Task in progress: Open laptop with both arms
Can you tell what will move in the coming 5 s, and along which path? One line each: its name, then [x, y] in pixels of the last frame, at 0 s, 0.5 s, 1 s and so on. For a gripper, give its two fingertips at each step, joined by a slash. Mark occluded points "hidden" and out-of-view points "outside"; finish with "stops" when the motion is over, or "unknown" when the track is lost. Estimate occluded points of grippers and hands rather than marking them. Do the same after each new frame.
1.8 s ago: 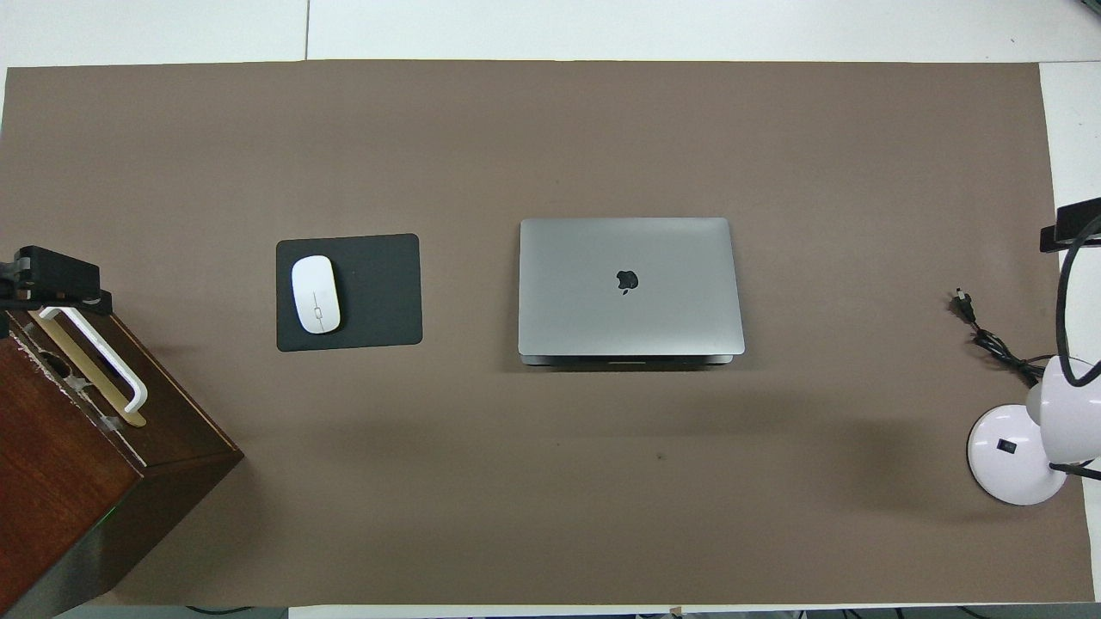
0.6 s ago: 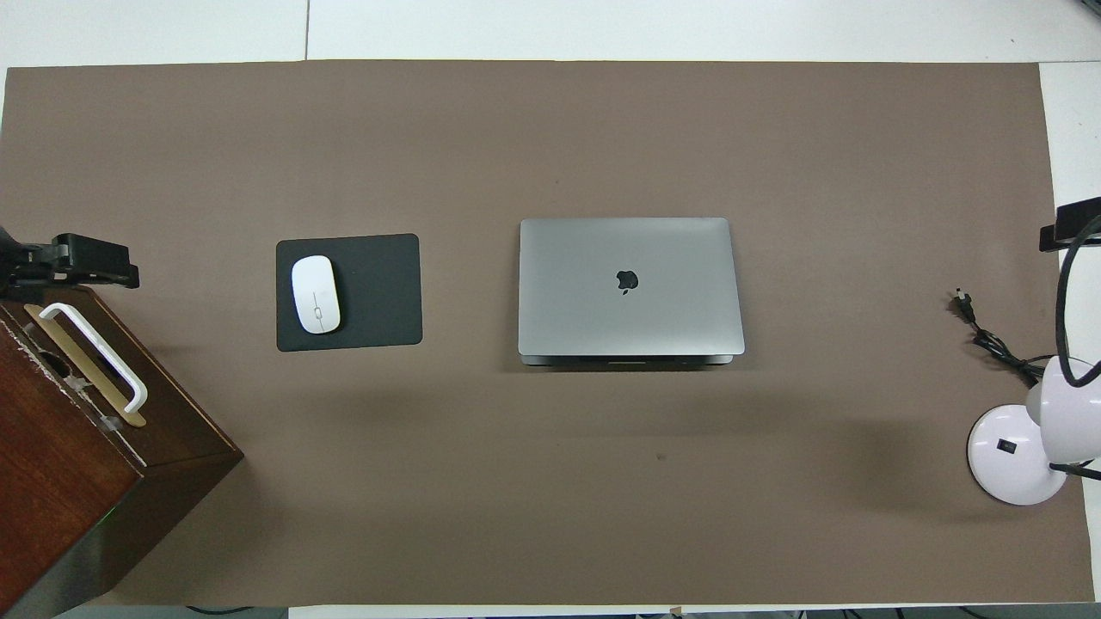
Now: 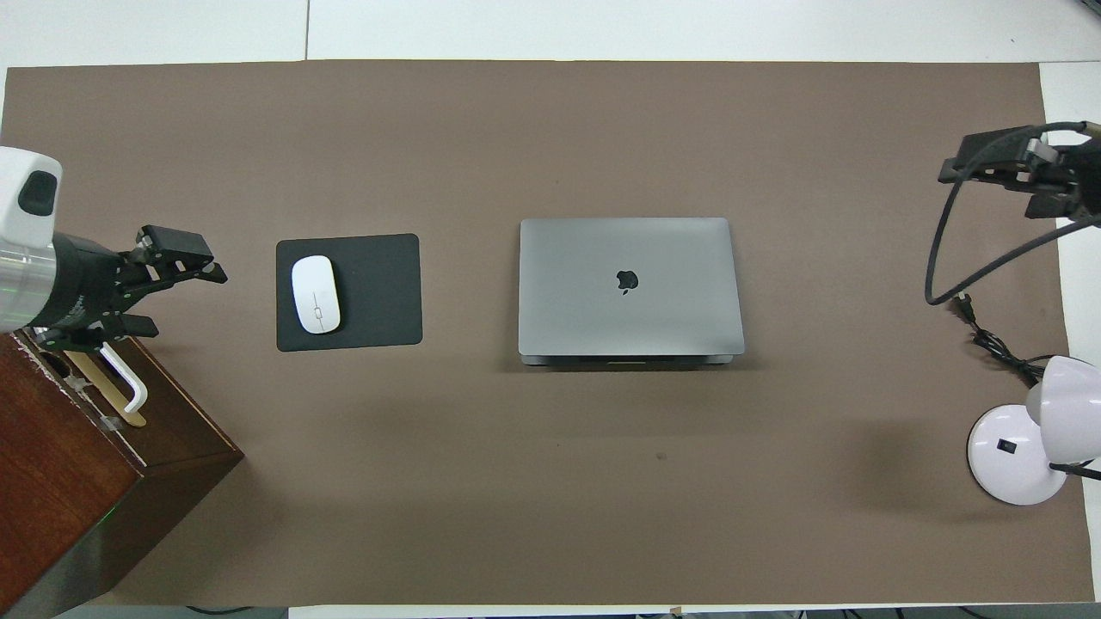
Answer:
robot's left gripper: [216, 273]/[152, 323] [251, 264]/[213, 341] [293, 281]/[262, 361] [343, 345]/[342, 362] [386, 361]/[386, 361] [454, 349]/[454, 349] [476, 356]/[477, 356] [505, 369]/[505, 370] [524, 366]/[525, 367] [531, 356]/[531, 356] [533, 346]/[534, 346]
robot's right gripper: [1032, 204]/[949, 172] [902, 190]/[832, 144] [834, 198]/[772, 153] [822, 212]/[762, 169] [779, 227]/[722, 184] [733, 292]/[677, 252] [711, 338]/[654, 299] [691, 360]/[638, 319] [681, 352]/[637, 304] [678, 359]/[641, 306] [673, 359]/[639, 308]

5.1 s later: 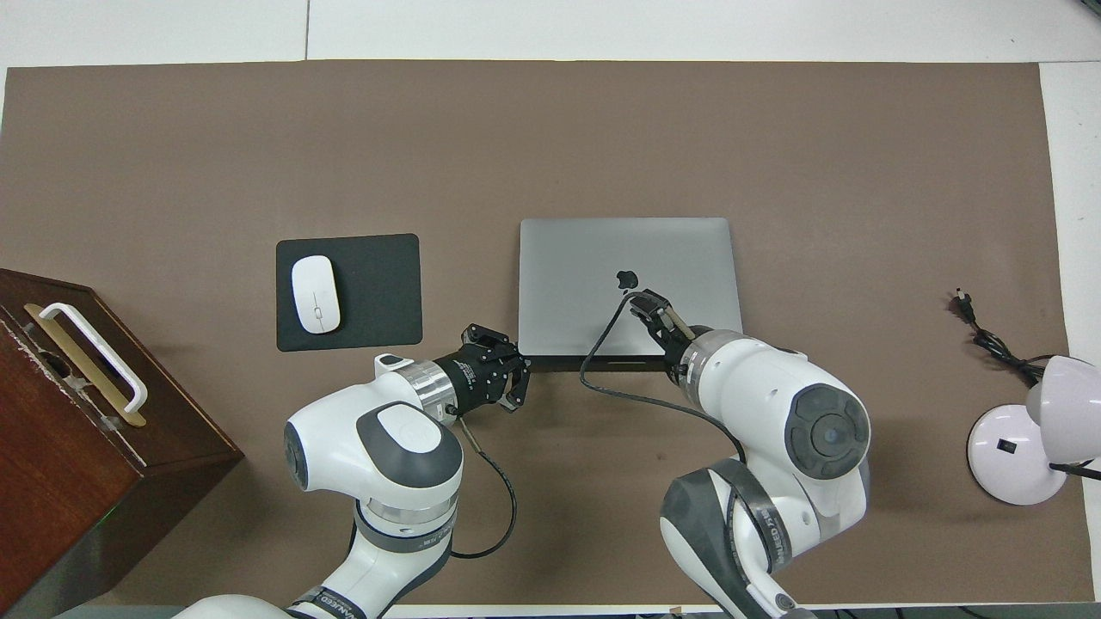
robot's right gripper: [672, 358]/[638, 308] [671, 361]/[637, 311] [671, 361]/[637, 311] [669, 358]/[636, 309] [671, 353]/[638, 303] [672, 349]/[640, 299] [683, 303]/[651, 251] [699, 273]/[666, 220] [721, 248]/[683, 194] [743, 224]/[702, 172] [765, 203]/[722, 151]

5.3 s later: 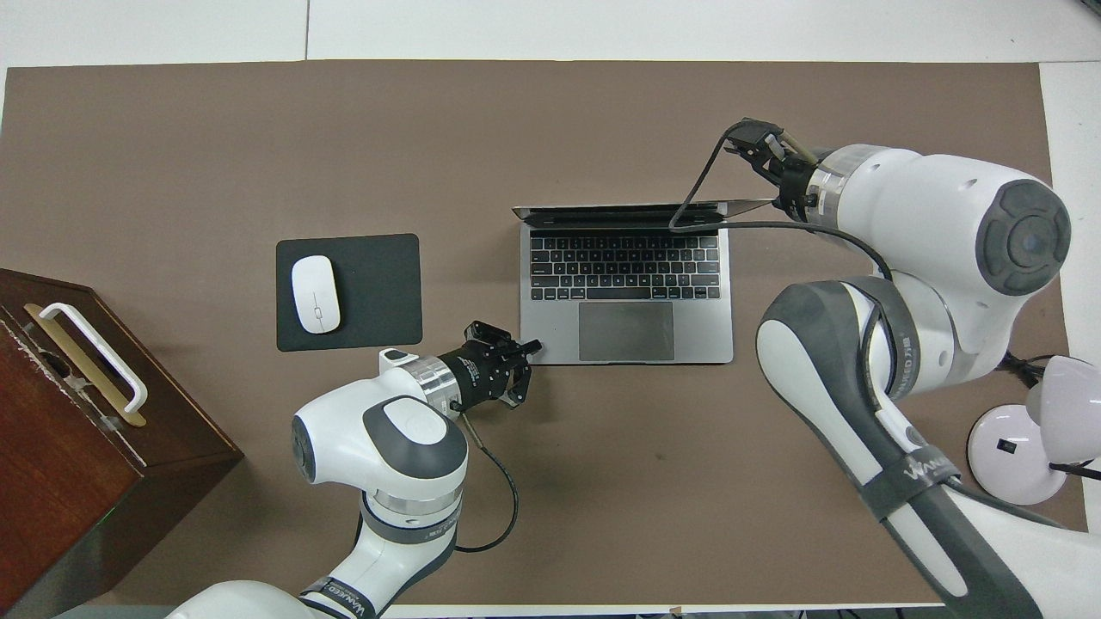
robot's left gripper: [536, 341]/[536, 342] [536, 341]/[536, 342] [531, 337]/[532, 338] [510, 281]/[510, 281] [491, 246]/[491, 246] [404, 196]/[404, 196] [309, 134]/[309, 134] [261, 105]/[261, 105] [226, 165]/[226, 166] [192, 258]/[186, 263] [174, 296]/[128, 320]
robot's right gripper: [777, 194]/[733, 143] [789, 173]/[744, 124] [846, 138]/[792, 94] [920, 115]/[854, 82] [1008, 123]/[929, 100] [1088, 171]/[997, 151] outside/[1019, 177] outside/[1034, 183] outside/[1051, 194] outside/[1051, 196] outside/[1062, 203]

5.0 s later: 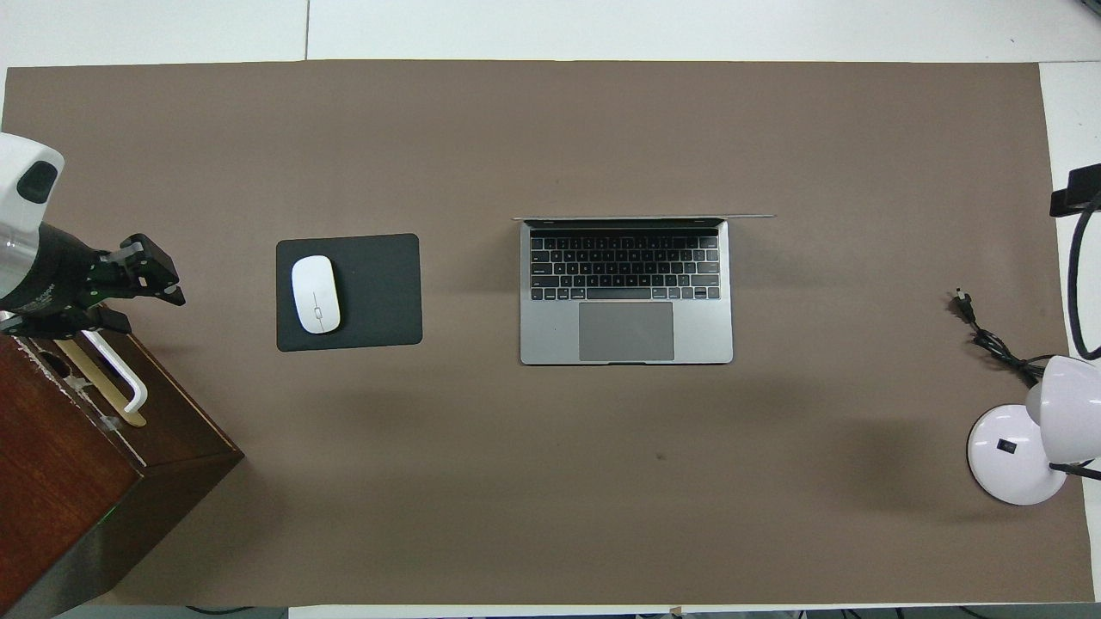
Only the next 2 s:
robot's left gripper: [176, 296]/[127, 322] [151, 303]/[59, 332] [157, 309]/[63, 332] [135, 304]/[40, 328] [130, 301]/[35, 322]
robot's right gripper: outside/[1062, 203] outside/[1058, 212] outside/[1058, 215] outside/[1053, 240] outside/[1044, 261]

